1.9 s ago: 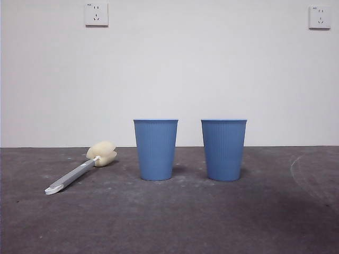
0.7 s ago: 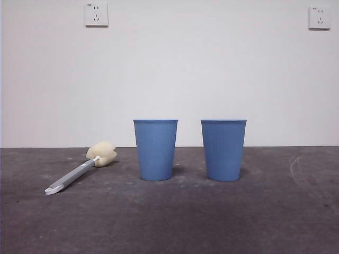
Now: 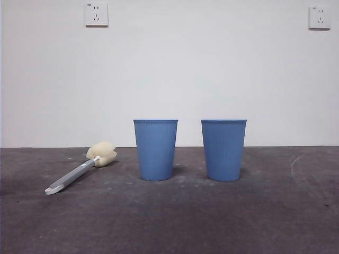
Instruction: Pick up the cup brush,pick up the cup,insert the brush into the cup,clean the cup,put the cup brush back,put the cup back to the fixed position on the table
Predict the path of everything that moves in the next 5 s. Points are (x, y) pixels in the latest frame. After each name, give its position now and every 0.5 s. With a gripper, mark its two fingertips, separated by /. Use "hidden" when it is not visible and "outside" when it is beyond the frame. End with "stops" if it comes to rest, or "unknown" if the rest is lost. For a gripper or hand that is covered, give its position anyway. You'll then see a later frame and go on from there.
sponge cup brush with grey handle: (85, 166) (85, 166) (85, 166) (85, 166) (85, 166) (89, 163) (82, 130) (66, 93) (39, 26) (29, 13) (28, 12)
left gripper: outside (14, 123)/(61, 110) (39, 166)/(85, 168) (43, 178)/(90, 180) (44, 182)/(84, 183) (52, 180)/(68, 184) (47, 146)/(58, 148) (25, 103)/(36, 107) outside outside outside
right gripper: outside outside outside outside outside outside outside outside (247, 101)/(288, 116) (223, 141)/(265, 148) (212, 157)/(253, 160)

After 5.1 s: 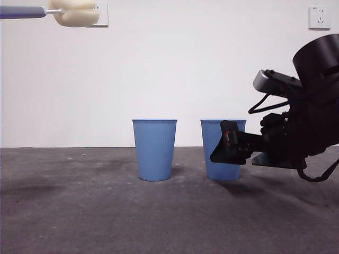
sponge cup brush with grey handle: (28, 12) (31, 17) (33, 18) (36, 25) (64, 58) (81, 76) (114, 103) (151, 129) (139, 126) (132, 114) (158, 134)
blue ribbed plastic cup: (224, 149) (224, 149) (225, 148) (222, 148) (271, 131) (300, 114) (297, 133) (280, 142) (269, 143) (261, 141) (263, 141)
left gripper: outside outside outside outside outside outside outside (38, 138)/(52, 132) outside (6, 91)/(19, 87) (41, 130)/(53, 124)
right gripper: (211, 159)/(252, 161) (207, 156)/(244, 159) (208, 160)/(235, 161) (207, 161)/(236, 165) (276, 151)/(303, 147) (327, 138)/(332, 133) (338, 157)/(335, 149) (324, 168)/(316, 158) (311, 171)/(304, 160) (299, 169)/(294, 159) (299, 167)/(293, 157)

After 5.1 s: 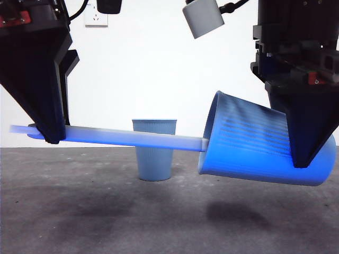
sponge cup brush with grey handle: (164, 141) (131, 127) (62, 97) (23, 16) (39, 47) (68, 106) (81, 148) (82, 167) stops
blue ribbed plastic cup: (265, 142) (246, 141) (243, 152) (201, 131) (176, 38) hidden hidden hidden hidden hidden hidden
left gripper: (52, 143)/(65, 137) (7, 118)/(22, 113) outside outside outside (34, 117)/(49, 121) (47, 153)/(61, 156) (52, 185)/(64, 187) (55, 186)/(70, 185) (42, 184)/(85, 174) (34, 125)/(77, 110)
right gripper: (301, 167)/(294, 157) (281, 168)/(274, 158) (278, 169)/(271, 158) (227, 153)/(231, 144) (177, 47)/(208, 47) outside outside outside outside outside outside

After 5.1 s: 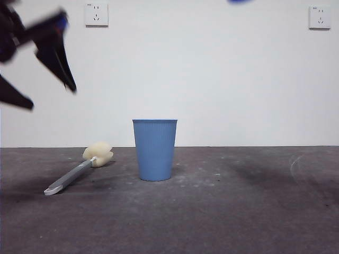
blue ribbed plastic cup: hidden (241, 43) (231, 95) (222, 129) (217, 139) (219, 149) stops
left gripper: (32, 108)/(75, 92) (0, 50)/(40, 29) (0, 45)/(27, 24) (0, 50)/(27, 29) (0, 53)/(25, 32) (0, 54)/(24, 32) (0, 57)/(22, 36) (0, 62)/(19, 40) (0, 66)/(16, 44) (0, 74)/(4, 52) (0, 74)/(4, 52)
right gripper: outside (227, 64)/(260, 64) (219, 114)/(247, 114) (212, 146)/(236, 146) (206, 155)/(230, 155) (205, 165)/(230, 164) (208, 178)/(241, 175) (219, 174)/(255, 174) (290, 99)/(328, 118) (323, 24)/(338, 45) (334, 35)/(338, 57)

